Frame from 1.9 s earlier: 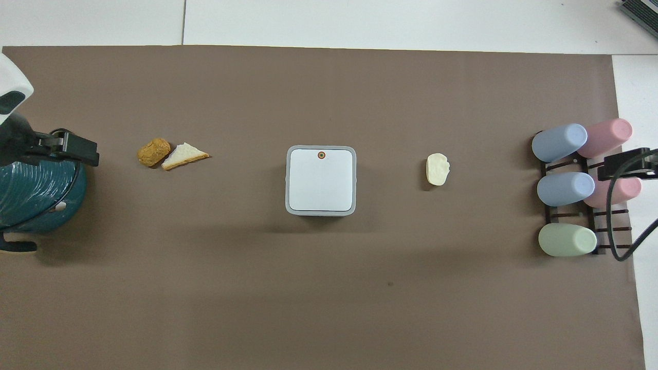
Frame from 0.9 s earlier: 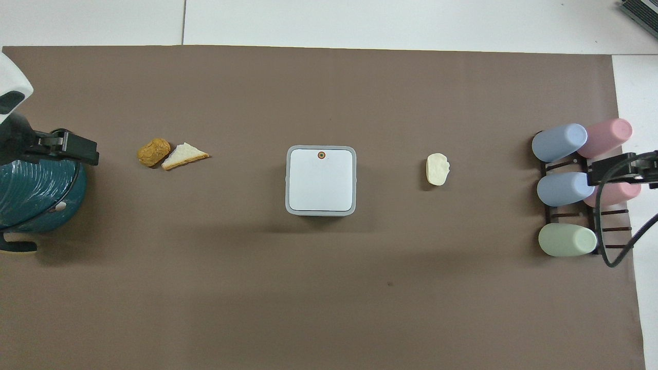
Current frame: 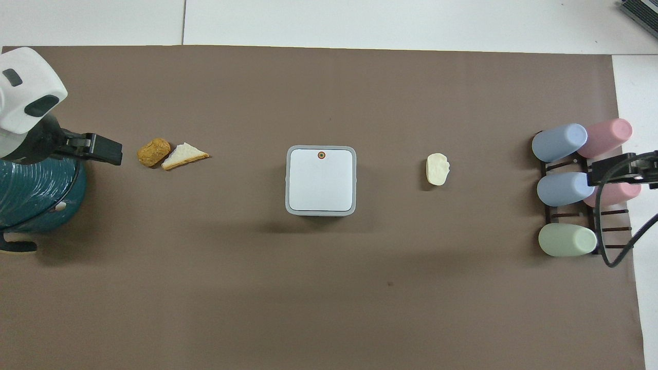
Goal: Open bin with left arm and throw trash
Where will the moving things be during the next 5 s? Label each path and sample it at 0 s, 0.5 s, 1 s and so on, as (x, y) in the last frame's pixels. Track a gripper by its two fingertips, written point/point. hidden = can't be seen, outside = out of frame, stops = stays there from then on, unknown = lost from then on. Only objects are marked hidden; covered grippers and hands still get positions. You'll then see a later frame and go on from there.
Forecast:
white bin lid: (321, 180) (321, 180) (321, 180) (321, 180) (321, 180) (321, 180) (321, 180) (321, 180) (321, 180) (321, 187) (321, 200)
robot's left gripper: (117, 158)/(62, 153) (156, 156)/(107, 153) (251, 145)/(211, 147) (295, 135)/(271, 141) (308, 141)/(308, 141) (322, 148)/(322, 148) (323, 150)/(323, 150) (327, 153)/(327, 153) (324, 153)/(324, 153) (312, 164)/(312, 164) (300, 183)/(299, 183)
robot's right gripper: (651, 181)/(592, 179) (651, 181)/(592, 179) (651, 181)/(592, 179) (651, 181)/(592, 179) (652, 182)/(594, 179) (652, 182)/(594, 179) (652, 182)/(594, 179) (652, 182)/(594, 179) (652, 182)/(594, 179) (650, 175)/(592, 173) (591, 161)/(539, 163)

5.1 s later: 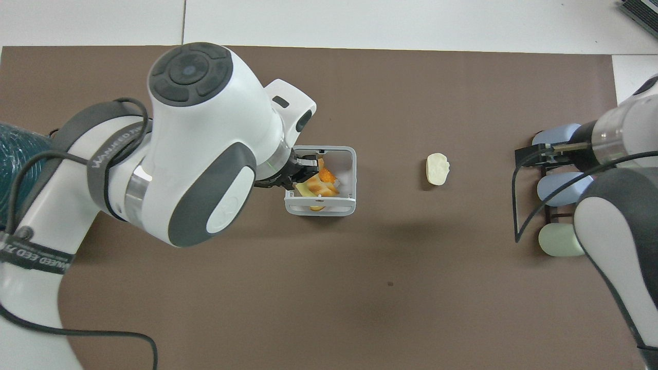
pale dumpling: (438, 170) (438, 170) (438, 169) (437, 169) (432, 166) (434, 157) (425, 140) (350, 159) (330, 168) stops
robot's left gripper: (294, 183)/(293, 183) (193, 168)/(192, 169) (90, 143)/(89, 143) (84, 122)/(47, 123) (97, 120)/(42, 120) (116, 121)/(66, 122) (138, 131)/(96, 126) (148, 141)/(113, 128) (158, 146)/(129, 132) (161, 151)/(140, 140) (161, 158)/(143, 149)
robot's right gripper: (577, 159)/(526, 162) (504, 151)/(462, 155) (471, 165)/(433, 170) (458, 173)/(424, 179) (438, 175)/(426, 176) (438, 163)/(434, 163) (401, 150)/(397, 148) (341, 164)/(337, 161) (325, 169)/(323, 166) (328, 182)/(311, 163) (340, 179)/(312, 151)

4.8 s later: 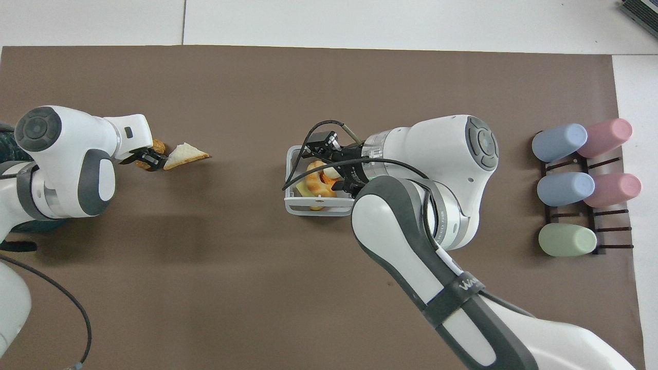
brown fried nugget: (150, 154) (146, 146) (150, 132) (201, 128) (276, 151) (297, 161) hidden hidden (303, 190) stops
robot's left gripper: (162, 157)/(142, 147) (155, 153)/(141, 146) (155, 123)/(139, 118) (239, 133)/(222, 131) (296, 153)/(279, 154) (325, 175)/(307, 176) (330, 181)/(299, 182) (320, 165)/(281, 169) (230, 125)/(193, 126) (209, 143)/(176, 136) (200, 156)/(169, 145)
robot's right gripper: (335, 184)/(309, 156) (371, 155)/(339, 133) (472, 114)/(433, 103) (556, 121)/(510, 114) (634, 157)/(580, 150) outside/(614, 171) outside/(610, 172) stops

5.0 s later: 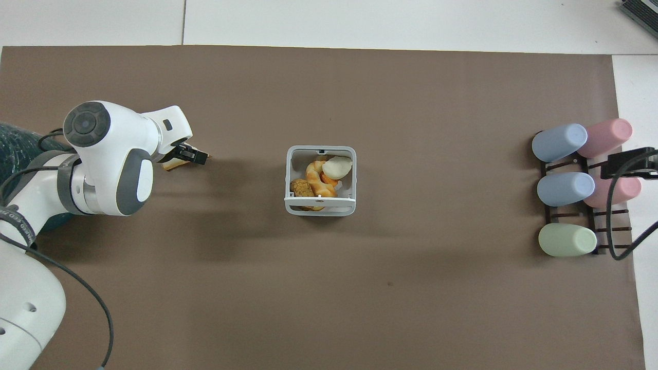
triangular bread slice: (185, 156) (186, 155) (185, 148) (182, 135) (249, 146) (308, 165) hidden hidden (320, 179) stops
robot's left gripper: (200, 156)/(169, 145) (197, 160)/(174, 152) (186, 154)/(180, 152) (185, 134)/(180, 133) (258, 143)/(252, 143) (308, 170)/(302, 170) (319, 186)/(310, 186) (331, 183)/(302, 183) (309, 170)/(296, 171) (225, 147)/(224, 147) (118, 134)/(117, 134)
robot's right gripper: outside/(606, 172) outside/(606, 172) outside/(606, 172) outside/(606, 171) outside/(606, 171) outside/(606, 172) outside/(606, 171) outside/(605, 171) (657, 175)/(598, 169) stops

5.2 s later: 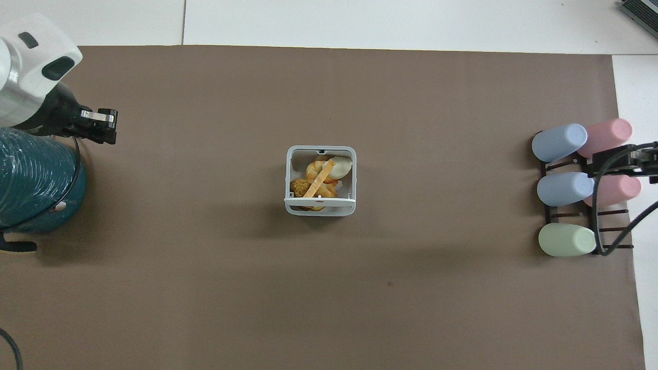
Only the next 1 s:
robot's left gripper: (110, 137)/(104, 137) (122, 145)/(84, 141) (118, 131)/(64, 124)

